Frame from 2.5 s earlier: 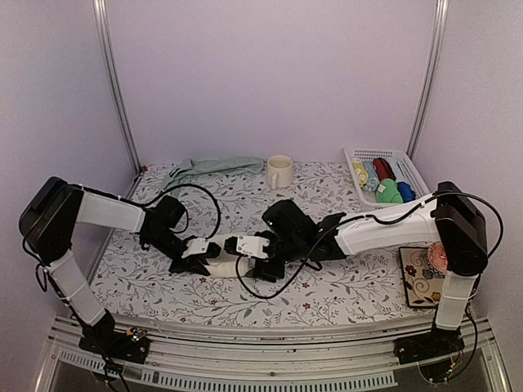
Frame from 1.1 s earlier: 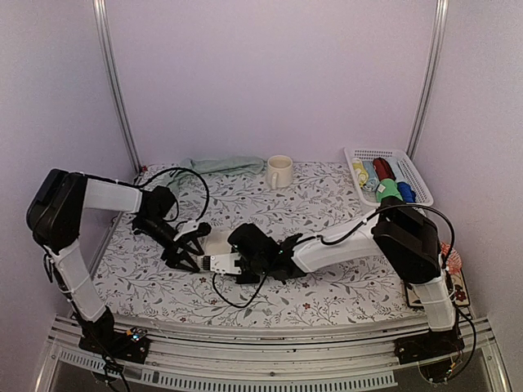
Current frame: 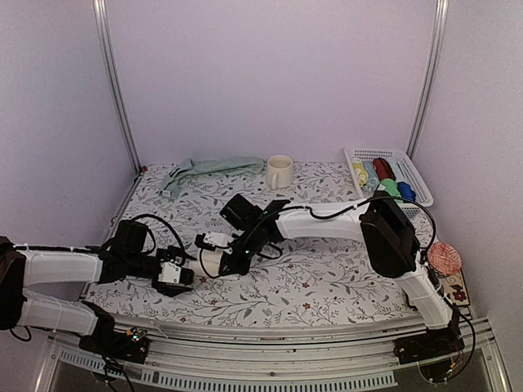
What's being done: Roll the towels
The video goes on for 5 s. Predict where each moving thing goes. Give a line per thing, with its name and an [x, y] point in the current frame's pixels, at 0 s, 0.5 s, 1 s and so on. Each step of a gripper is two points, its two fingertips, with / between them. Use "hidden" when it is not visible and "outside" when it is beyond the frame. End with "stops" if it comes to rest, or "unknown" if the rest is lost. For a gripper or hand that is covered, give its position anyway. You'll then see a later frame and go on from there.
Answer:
cream towel: [214, 261] [217, 261] [219, 261] [224, 260] [229, 256] [225, 255] [221, 253] [218, 255] stops
robot's left gripper: [196, 260]/[191, 289] [203, 262]/[200, 284] [205, 267]/[204, 270] [210, 265]/[210, 268] [213, 261]/[212, 264] [213, 260]/[212, 263] [213, 260]/[212, 262] [207, 250]/[202, 268] [192, 249]/[189, 277] [195, 251]/[193, 277] [202, 255]/[200, 275]
robot's right gripper: [222, 273]/[223, 271] [222, 273]/[223, 271] [222, 273]/[223, 271] [230, 276]/[235, 264] [244, 273]/[248, 251] [229, 277]/[230, 254] [231, 265]/[231, 255] [230, 262]/[230, 257] [220, 266]/[221, 262] [216, 264]/[218, 261] [215, 265]/[218, 263]

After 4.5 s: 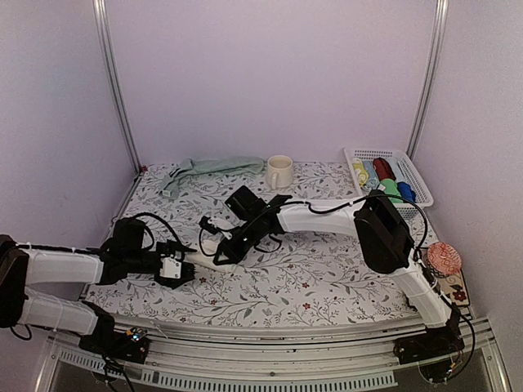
cream towel: [212, 257] [216, 259] [219, 259] [221, 258] [222, 256] [223, 256] [224, 254] [225, 254] [228, 247] [255, 226] [327, 184]
robot's left gripper: [196, 251]/[194, 277] [202, 255]/[200, 274] [206, 255]/[205, 261] [207, 254]/[206, 258] [208, 254]/[207, 258] [209, 254]/[208, 258] [212, 251]/[211, 255] [213, 250]/[212, 255] [215, 241]/[209, 261] [197, 189]/[202, 222] [189, 211]/[196, 241]
robot's right gripper: [216, 264]/[218, 262] [215, 265]/[218, 263] [213, 267]/[219, 263] [224, 255]/[237, 248] [226, 255]/[240, 250] [220, 257]/[231, 258] [219, 257]/[230, 259] [220, 258]/[229, 259] [224, 259]/[226, 259] [252, 219]/[254, 219] [336, 166]/[339, 166]

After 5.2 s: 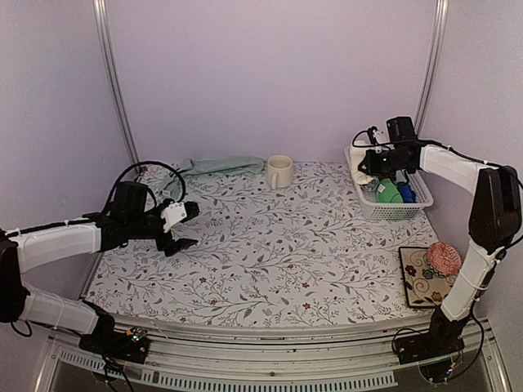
cream towel: [362, 163] [371, 171] [374, 179] [374, 187] [373, 192] stops
robot's left gripper: [187, 213]/[196, 242] [187, 218]/[195, 246] [186, 218]/[195, 246] [187, 220]/[196, 248] [187, 221]/[196, 248] [187, 221]/[196, 248] [187, 221]/[196, 248] [185, 214]/[196, 243] [189, 179]/[204, 205] [191, 188]/[206, 213] [192, 191]/[207, 216]
robot's right gripper: [359, 167]/[362, 168] [370, 176]/[373, 177] [374, 183]/[377, 183] [375, 194]/[378, 193] [376, 202]/[379, 202] [373, 203]/[381, 202] [372, 199]/[386, 196] [369, 173]/[394, 167] [367, 163]/[395, 155] [362, 178]/[378, 175] [362, 188]/[376, 186]

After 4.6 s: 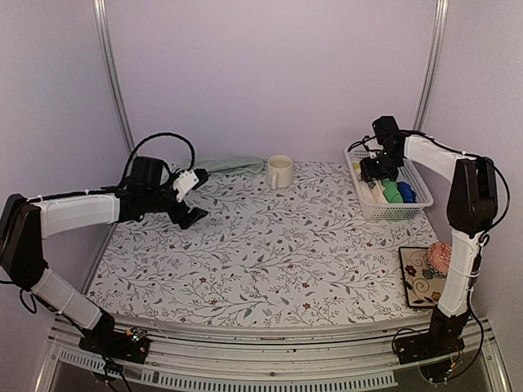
robot's right gripper: [363, 177]/[379, 174] [362, 191]/[375, 188] [363, 198]/[373, 196] [367, 198]/[370, 197] [370, 197]/[371, 198] [365, 186]/[366, 187] [368, 189]/[369, 189] [369, 196]/[374, 197] [375, 198]/[382, 199] [377, 197]/[388, 196] [369, 185]/[382, 183]

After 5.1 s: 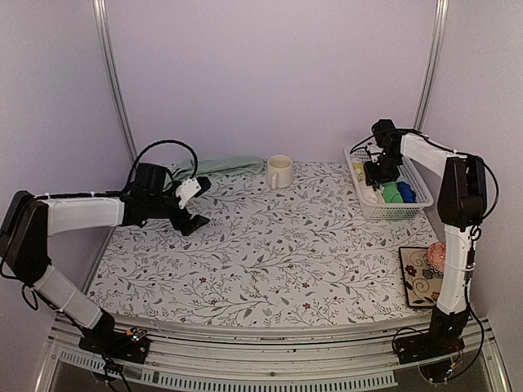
robot's right gripper: [367, 184]/[381, 181] [364, 191]/[378, 187] [364, 196]/[379, 191] [370, 199]/[385, 192] [376, 199]/[380, 197] [376, 199]/[377, 199] [380, 196]/[381, 196] [375, 197]/[376, 197] [375, 198]/[375, 198] [381, 196]/[386, 197] [375, 192]/[384, 192]

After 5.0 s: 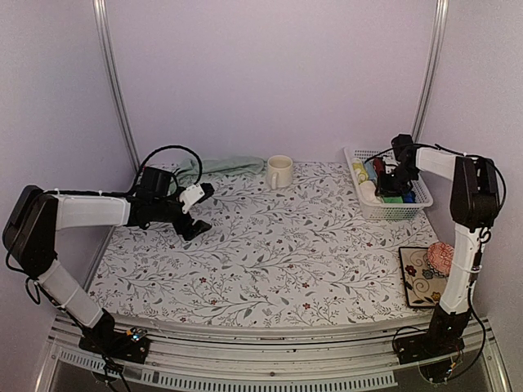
pale green towel: [208, 171] [208, 171] [208, 171] [208, 171] [208, 171] [203, 179] [199, 231] [198, 245] stops
robot's left gripper: [197, 203]/[210, 228] [196, 196]/[210, 221] [185, 154]/[203, 169] [172, 173]/[186, 184] [180, 172]/[180, 172] [171, 167]/[171, 167] [162, 260]/[162, 260] [160, 261]/[160, 261] [161, 257]/[161, 257] [162, 259]/[162, 259] [163, 261]/[163, 261]
robot's right gripper: [376, 193]/[384, 194] [369, 179]/[389, 178] [329, 166]/[357, 157] [306, 193]/[332, 183] [290, 208]/[316, 192] [283, 215]/[308, 194] [265, 230]/[284, 200] [217, 188]/[240, 170] [217, 212]/[240, 206] [209, 219]/[231, 218] [211, 222]/[219, 222]

